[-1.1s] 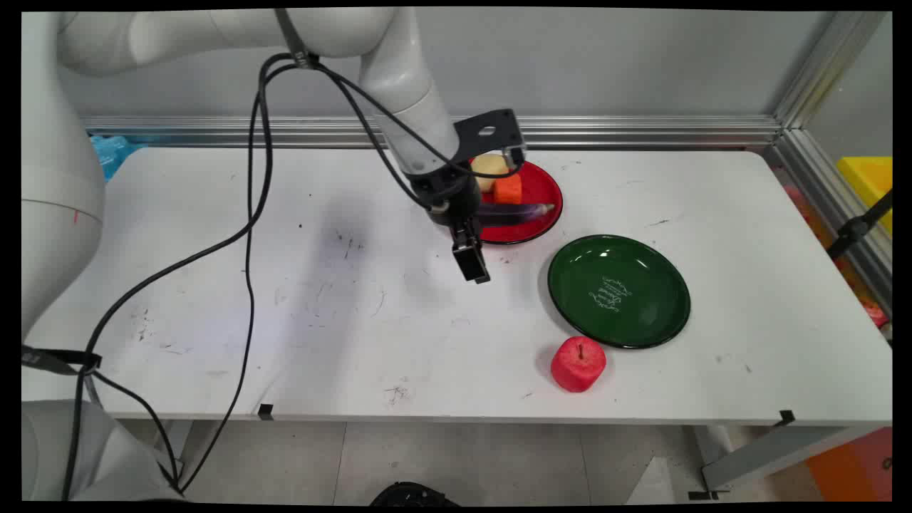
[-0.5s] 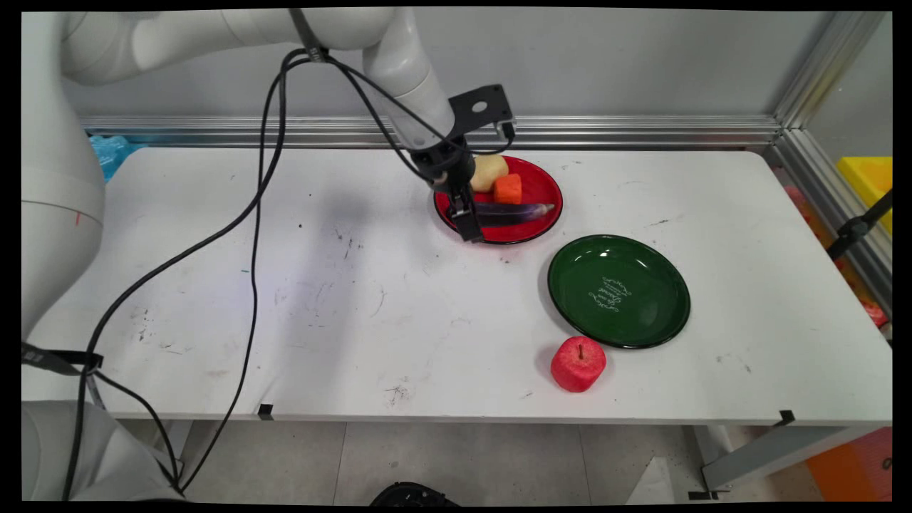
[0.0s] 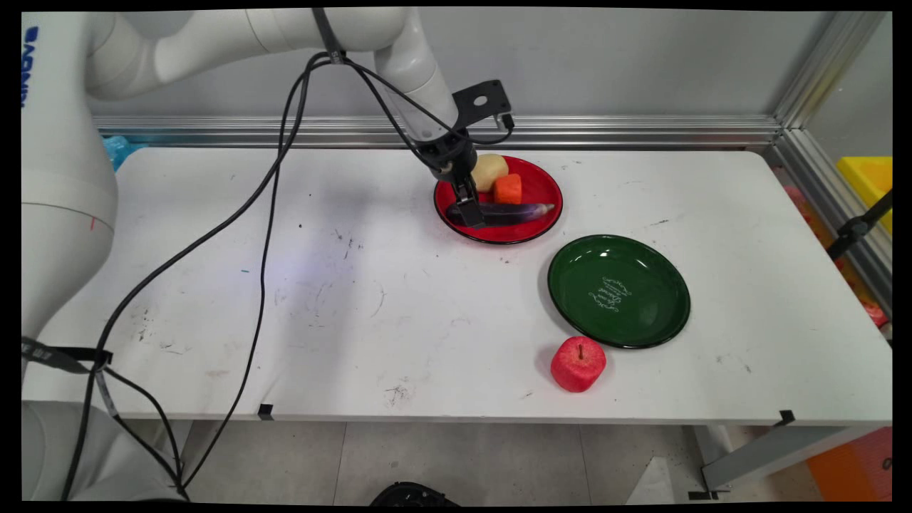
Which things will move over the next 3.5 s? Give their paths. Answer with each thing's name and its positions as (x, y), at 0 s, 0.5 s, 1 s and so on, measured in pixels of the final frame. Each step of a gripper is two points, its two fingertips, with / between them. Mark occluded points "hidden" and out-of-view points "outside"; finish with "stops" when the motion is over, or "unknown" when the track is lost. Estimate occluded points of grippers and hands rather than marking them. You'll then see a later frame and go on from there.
purple eggplant: (496, 214) (496, 214) (497, 213) (505, 208) (534, 206) (585, 216) (629, 246) (648, 284)
robot gripper: (476, 227)/(466, 201) (482, 228)/(472, 202) (482, 225)/(475, 206) (488, 215)/(484, 202) (517, 212)/(513, 200) (567, 223)/(562, 210) (611, 257)/(606, 243) (633, 296)/(628, 280)

